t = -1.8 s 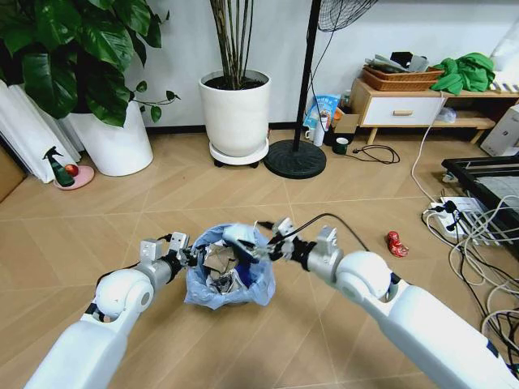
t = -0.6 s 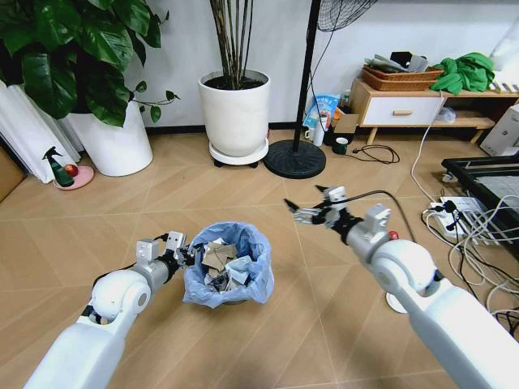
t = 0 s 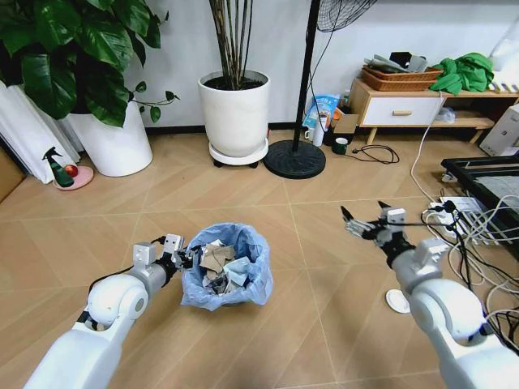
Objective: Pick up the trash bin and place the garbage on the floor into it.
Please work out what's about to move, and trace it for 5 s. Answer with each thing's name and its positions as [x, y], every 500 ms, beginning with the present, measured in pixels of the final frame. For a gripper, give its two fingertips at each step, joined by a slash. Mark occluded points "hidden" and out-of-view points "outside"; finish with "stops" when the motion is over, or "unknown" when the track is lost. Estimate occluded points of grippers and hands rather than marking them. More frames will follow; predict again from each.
white round lid: [399, 301] [401, 305] [414, 330] [412, 333] [397, 333] [378, 335] [368, 334] stops
crushed red can: hidden hidden hidden hidden [393, 265] [379, 267] [371, 267] stops
robot's right gripper: [374, 201]/[343, 206] [387, 208]/[354, 211] [383, 210]/[351, 213] [381, 215]/[349, 218] [381, 216]/[349, 218] [383, 216]/[351, 219] [394, 244]/[363, 247] [401, 286]/[374, 294] [397, 312]/[373, 320] [389, 319]/[367, 327] [381, 322]/[367, 327]

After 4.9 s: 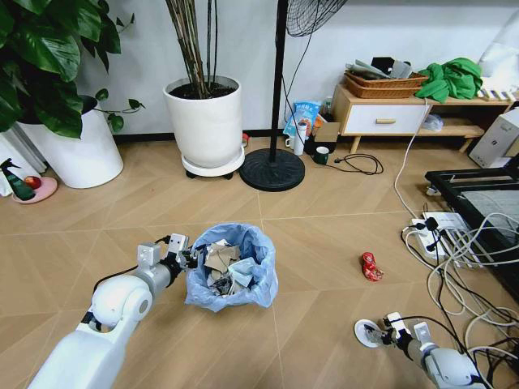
white round lid: [368, 334] [367, 328] [367, 313] [356, 269] [317, 226] [263, 221] [236, 236] [233, 251] [232, 254] stops
robot's right gripper: [382, 322]/[367, 327] [375, 324]/[372, 325] [374, 320]/[374, 320] [373, 269]/[373, 269] [322, 204]/[322, 204] [264, 207]/[264, 207] [239, 229]/[238, 230] [253, 216]/[239, 228] [325, 193]/[300, 204] [376, 232]/[352, 236] [388, 262]/[364, 264]

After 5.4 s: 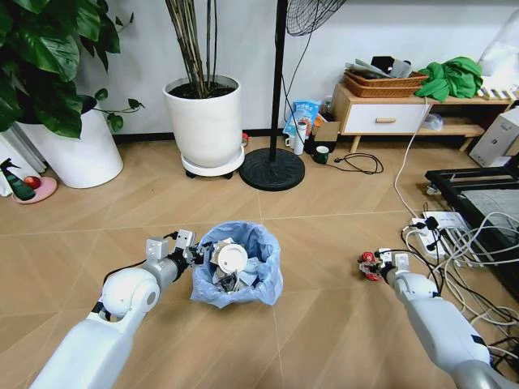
crushed red can: [371, 267] [371, 267] [368, 267] [358, 251] [323, 208] [270, 195] [240, 229] [242, 252] [244, 253] stops
robot's right gripper: [382, 258]/[359, 260] [376, 262]/[360, 263] [371, 264]/[366, 265] [367, 255]/[363, 256] [339, 214]/[335, 214] [284, 184]/[280, 186] [238, 230]/[234, 233] [246, 226]/[232, 239] [293, 195]/[268, 206] [347, 203]/[317, 210] [363, 224]/[330, 229]

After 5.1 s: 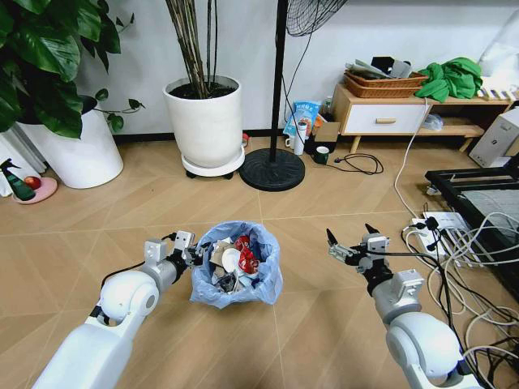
robot's right gripper: [363, 225]/[330, 230] [357, 231]/[324, 237] [352, 232]/[319, 239] [351, 233]/[318, 241] [346, 236]/[314, 245] [343, 239]/[310, 247] [351, 241]/[319, 248] [357, 244]/[325, 251] [354, 244]/[322, 251] [350, 245]/[317, 253] [349, 245]/[317, 253]

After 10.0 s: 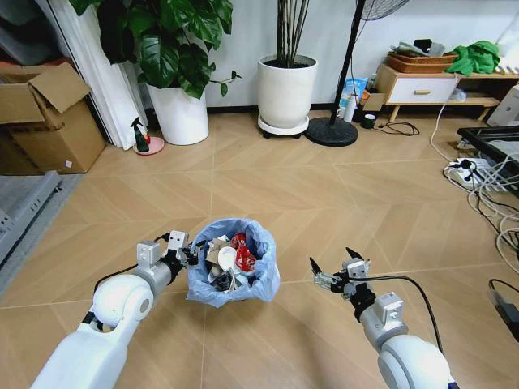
trash bin with blue liner: [234, 262] [233, 262] [232, 262] [228, 266] [203, 280] [179, 292] [177, 292] stops
white round lid: [230, 259] [229, 259] [229, 259] [223, 262] [197, 275] [173, 286] [171, 286] stops
crushed red can: [243, 253] [243, 253] [242, 253] [237, 256] [210, 267] [186, 276] [183, 276] stops
robot's left gripper: [204, 243]/[204, 243] [203, 243]/[203, 243] [202, 243]/[203, 243] [202, 245]/[202, 245] [168, 261]/[169, 261] [142, 282]/[143, 282] [142, 280]/[143, 280] [135, 282]/[150, 278] [129, 268]/[158, 260] [116, 251]/[150, 242] [129, 249]/[165, 241]
robot's right gripper: [344, 249]/[313, 259] [343, 250]/[312, 260] [342, 251]/[311, 261] [342, 251]/[311, 261] [343, 250]/[312, 259] [344, 249]/[313, 258] [345, 248]/[314, 258] [346, 248]/[315, 257] [352, 244]/[321, 251] [388, 253]/[351, 255] [399, 244]/[356, 247]

